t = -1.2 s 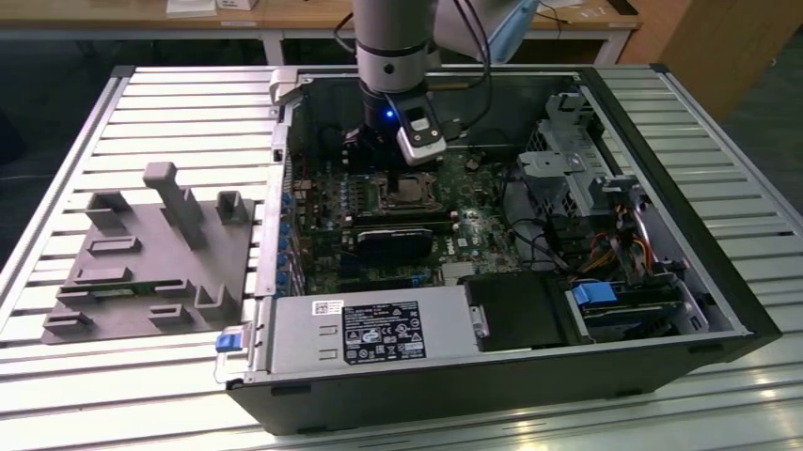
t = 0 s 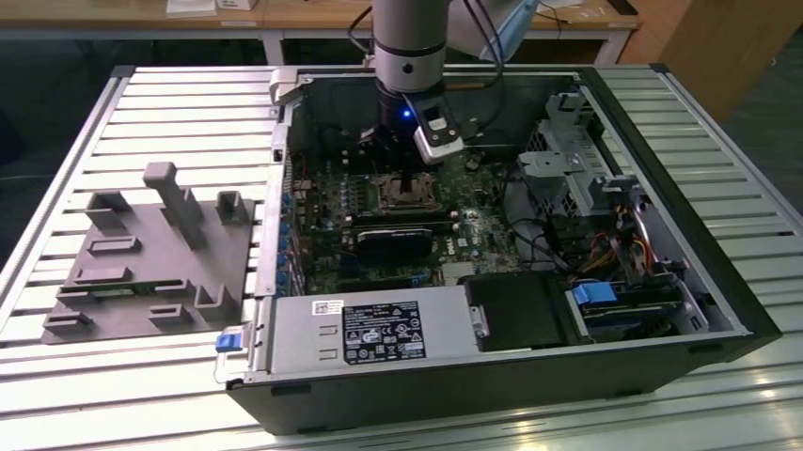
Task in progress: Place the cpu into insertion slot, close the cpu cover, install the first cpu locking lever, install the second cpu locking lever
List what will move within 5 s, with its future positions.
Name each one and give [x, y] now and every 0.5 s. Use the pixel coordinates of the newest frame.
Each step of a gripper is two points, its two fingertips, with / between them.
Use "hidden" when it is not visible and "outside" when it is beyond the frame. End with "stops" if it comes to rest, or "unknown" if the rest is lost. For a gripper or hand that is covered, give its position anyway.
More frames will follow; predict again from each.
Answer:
gripper: [408, 188]/[408, 188] [410, 188]/[410, 188] [410, 185]/[410, 185] [411, 181]/[411, 181] [411, 176]/[411, 176] [411, 175]/[411, 175] [412, 175]/[411, 175] [411, 175]/[411, 174] [407, 175]/[407, 175] [400, 175]/[400, 175] [391, 175]/[391, 175]

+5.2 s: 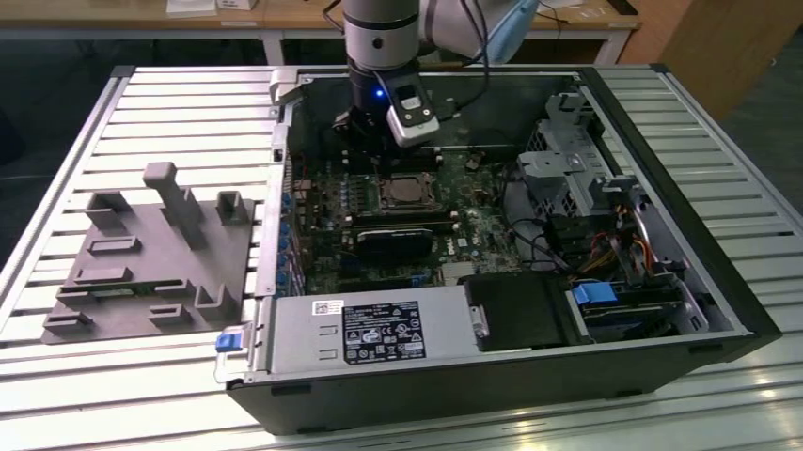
metal cpu locking lever: [373, 158] [373, 158] [373, 158] [373, 158] [373, 158] [373, 158] [373, 158] [373, 158] [375, 158] [392, 161] [399, 163]
gripper: [388, 175]/[387, 175] [380, 176]/[380, 176] [374, 174]/[374, 174] [369, 169]/[369, 169] [366, 164]/[366, 164] [364, 158]/[363, 158] [362, 153]/[362, 153] [362, 153]/[362, 153] [368, 153]/[368, 153] [378, 153]/[378, 153] [385, 153]/[385, 153]

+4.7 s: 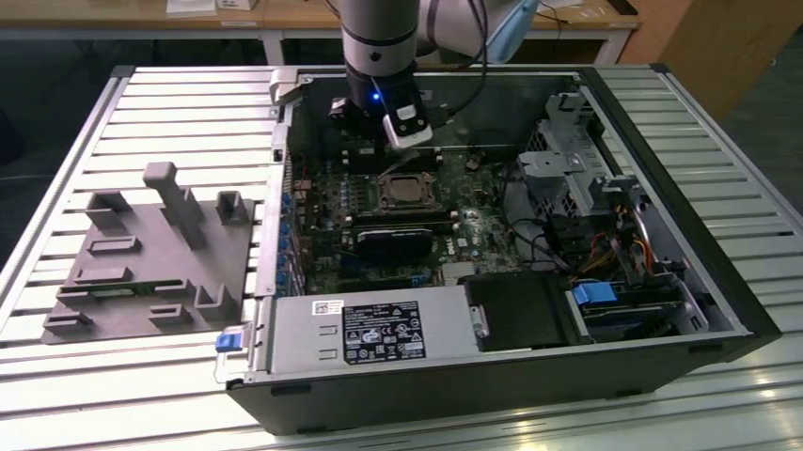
gripper: [381, 153]/[381, 153] [386, 153]/[386, 153] [386, 153]/[386, 153] [388, 153]/[388, 153] [395, 153]/[395, 153] [403, 152]/[403, 152] [409, 152]/[409, 152] [410, 155]/[409, 155] [409, 158]/[409, 158] stops

